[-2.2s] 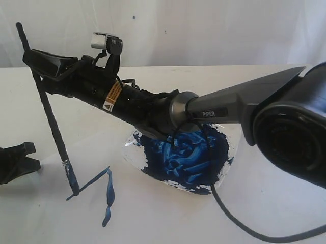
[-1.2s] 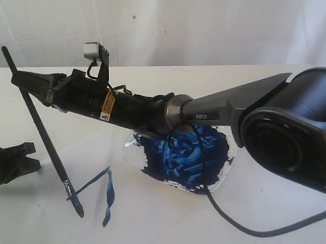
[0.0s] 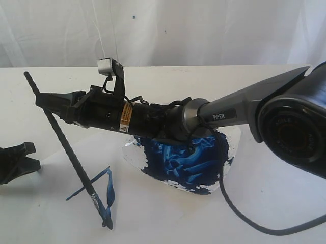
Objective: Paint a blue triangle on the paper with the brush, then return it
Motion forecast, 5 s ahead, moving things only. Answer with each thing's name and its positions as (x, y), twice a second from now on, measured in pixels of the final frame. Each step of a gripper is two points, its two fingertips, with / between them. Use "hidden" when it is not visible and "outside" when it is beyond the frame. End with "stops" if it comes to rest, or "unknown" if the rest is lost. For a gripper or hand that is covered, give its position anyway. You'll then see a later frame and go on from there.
black paintbrush: (69, 151) (69, 149) (67, 145) (70, 154) (71, 152) (72, 157) (60, 151) (53, 144) (48, 138) (43, 132) (34, 127)
robot's right gripper: (34, 98)/(38, 98) (37, 98)/(40, 97) (34, 92)/(37, 91) (34, 103)/(37, 103) (36, 100)/(40, 99) (36, 105)/(40, 105) (26, 98)/(30, 98) (20, 89)/(23, 89) (20, 83)/(24, 83) (13, 71)/(17, 71) (7, 72)/(11, 72)

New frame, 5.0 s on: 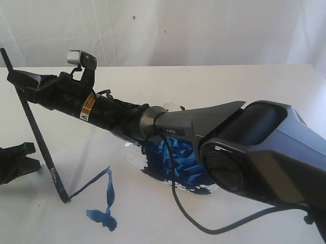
black paintbrush: (34, 127) (36, 131) (34, 134) (45, 150) (53, 155) (64, 160) (74, 165) (69, 145) (54, 108) (72, 83) (123, 69)
robot's right gripper: (7, 72)/(11, 72) (7, 77)/(11, 77) (2, 81)/(6, 80) (12, 99)/(15, 98) (24, 104)/(27, 104) (39, 112)/(43, 112) (45, 112)/(48, 111) (37, 96)/(41, 95) (18, 49)/(22, 49) (29, 29)/(33, 29) (91, 3)/(94, 5)

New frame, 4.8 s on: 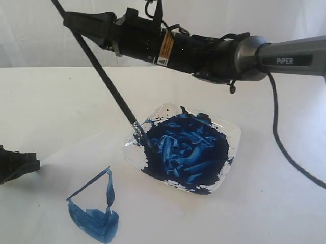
black paintbrush: (101, 71) (155, 67) (179, 67) (190, 74) (195, 82) (205, 86) (216, 92) (220, 100) (221, 106) (221, 110) (206, 107)
robot's right gripper: (63, 17)/(65, 18) outside (177, 16)/(178, 19) (197, 22)/(197, 26) (209, 41)/(209, 44) (220, 49)/(221, 52) (233, 61)/(235, 64) (238, 68)/(241, 71) (239, 70)/(242, 73) (237, 74)/(241, 77) (236, 74)/(241, 78)

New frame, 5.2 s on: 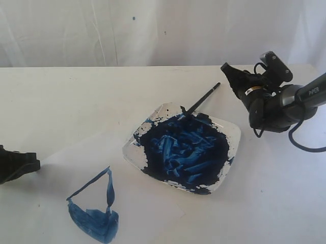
black paintbrush: (196, 105) (196, 105) (196, 105) (196, 105) (201, 107) (204, 108) (204, 108) (203, 110) stops
robot's right gripper: (236, 74)/(241, 78) (223, 70)/(240, 82) (233, 74)/(249, 86) (217, 82)/(228, 95) (210, 81)/(219, 95) (206, 84)/(215, 98) (204, 86)/(212, 99) (205, 89)/(211, 99) (205, 90)/(211, 100) (204, 94)/(208, 101) (203, 95)/(207, 102)

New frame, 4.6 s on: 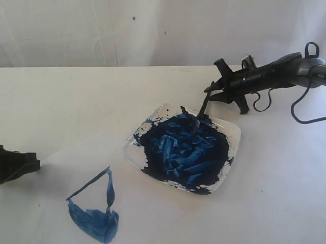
black paintbrush: (202, 111) (202, 111) (202, 112) (202, 113) (202, 116) (201, 119) (197, 118) (193, 120) (189, 121) (189, 124) (187, 126)
white dish of blue paint: (182, 148) (182, 148) (182, 148) (181, 149) (179, 152) (178, 154) stops
robot's right gripper: (204, 94)/(208, 101) (203, 96)/(207, 103) (203, 101)/(206, 105) (203, 103)/(205, 107) (202, 104)/(204, 107) (197, 103)/(200, 105) (193, 103)/(196, 105) (183, 100)/(187, 102) (179, 104)/(183, 105) stops

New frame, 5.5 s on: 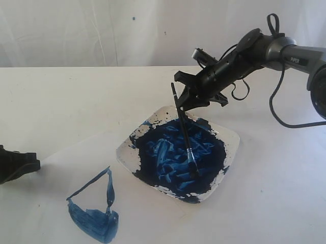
robot's right gripper: (177, 104)/(183, 107) (202, 75)/(206, 77) (313, 15)/(313, 15) outside outside outside outside outside outside outside outside

